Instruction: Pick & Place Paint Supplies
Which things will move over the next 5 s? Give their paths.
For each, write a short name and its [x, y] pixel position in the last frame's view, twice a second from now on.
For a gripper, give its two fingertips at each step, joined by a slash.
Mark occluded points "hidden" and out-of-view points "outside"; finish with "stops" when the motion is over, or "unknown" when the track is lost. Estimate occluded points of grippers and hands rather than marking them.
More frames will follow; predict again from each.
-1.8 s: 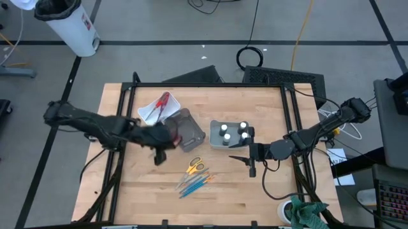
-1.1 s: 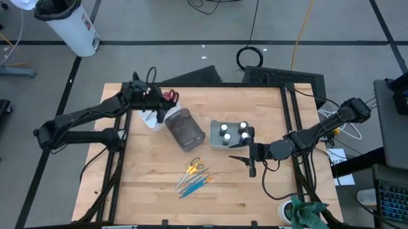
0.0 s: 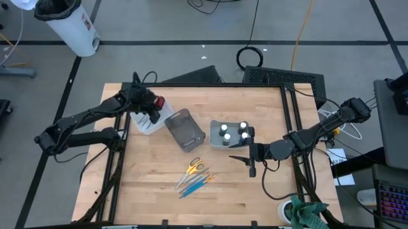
dark red scissors: [149, 111] [149, 112] [148, 112] [147, 111] [147, 111] [147, 111] [149, 111] [153, 112] [157, 113] stops
robot's left gripper: [161, 107]/[161, 108] [159, 107]/[160, 109] [156, 102]/[164, 110] [178, 126]/[180, 136] [178, 139]/[181, 153] [153, 108]/[164, 115] [151, 101]/[163, 104] [157, 101]/[168, 104] [163, 101]/[169, 103] [167, 102]/[169, 103] [170, 104]/[171, 105]

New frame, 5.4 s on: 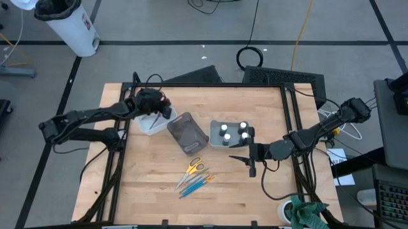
robot's left gripper: [170, 103]/[170, 103] [166, 106]/[167, 107] [165, 109]/[166, 110] [162, 104]/[167, 109] [143, 133]/[146, 136] [134, 134]/[134, 134] [134, 135]/[134, 135] [136, 134]/[136, 135] [137, 133]/[138, 133] [140, 134]/[140, 134] [176, 150]/[176, 150]

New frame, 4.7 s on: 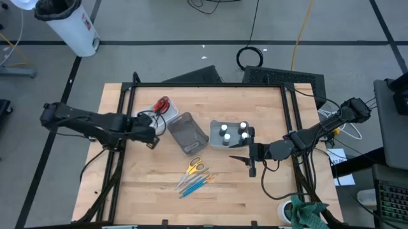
yellow scissors: [191, 171] [191, 171] [191, 171] [191, 171] [191, 171] [191, 171] [191, 171] [191, 171] [190, 172] [183, 174] [170, 177]
robot's left gripper: [148, 133]/[148, 133] [186, 164]/[186, 167] [200, 173]/[198, 181] [202, 167]/[202, 174] [202, 167]/[201, 174] [200, 170]/[199, 174] [190, 173]/[190, 173] [189, 174]/[189, 174] [188, 175]/[188, 175] [177, 179]/[177, 179] [167, 185]/[167, 186]

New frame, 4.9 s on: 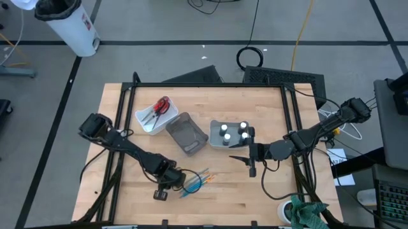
yellow scissors: [171, 177] [169, 177] [169, 177] [169, 177] [168, 175] [167, 162] [163, 129] [160, 124] [157, 119] stops
robot's left gripper: [165, 185]/[165, 186] [174, 173]/[174, 179] [171, 156]/[173, 164] [170, 157]/[173, 164] [170, 161]/[170, 161] [175, 157]/[175, 158] [173, 113]/[173, 113] [167, 95]/[167, 95] [162, 103]/[162, 103] [158, 104]/[159, 106] [155, 102]/[159, 107]

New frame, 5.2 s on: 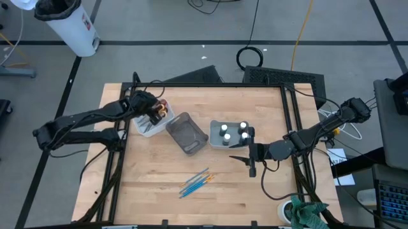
blue paintbrush: [194, 177] [194, 177] [194, 177] [194, 177] [194, 177] [194, 177] [194, 177] [195, 176] [195, 167] [197, 160] [198, 159]
blue paintbrush: [194, 189] [194, 189] [194, 189] [194, 189] [194, 189] [194, 189] [194, 189] [195, 188] [198, 183] [199, 179] [195, 159]
blue paintbrush: [194, 183] [194, 183] [194, 183] [194, 183] [194, 183] [194, 183] [194, 183] [194, 181] [190, 171] stops
blue paintbrush: [198, 184] [198, 184] [198, 184] [198, 184] [198, 184] [198, 184] [198, 184] [198, 183] [194, 174] stops
robot's left gripper: [154, 101]/[159, 108] [144, 91]/[150, 97] [138, 102]/[142, 108] [140, 101]/[143, 105] [152, 111]/[154, 116] [145, 111]/[146, 118] stops
robot's right gripper: [229, 155]/[229, 148] [229, 155]/[229, 148] [227, 161]/[226, 153] [222, 160]/[221, 153] [217, 171]/[216, 164] [214, 178]/[212, 172] [214, 182]/[212, 176] [214, 178]/[213, 175] [215, 176]/[215, 176] [214, 175]/[214, 175] [192, 165]/[192, 165]

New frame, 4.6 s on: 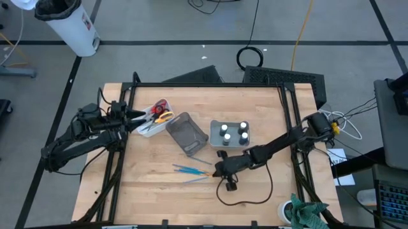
blue paintbrush: [198, 159] [198, 159] [198, 159] [198, 159] [198, 159] [198, 159] [198, 159] [198, 160] [197, 163] [196, 166] [193, 169]
blue paintbrush: [200, 179] [193, 155] [187, 130] [189, 134] stops
robot's right gripper: [213, 176]/[213, 176] [192, 149]/[192, 149] [199, 136]/[199, 136] [199, 138]/[200, 136] [190, 162]/[190, 153] [199, 170]/[200, 163] [204, 164]/[205, 159] [207, 164]/[207, 161] [208, 164]/[208, 164] [204, 166]/[204, 166] [200, 168]/[200, 168]

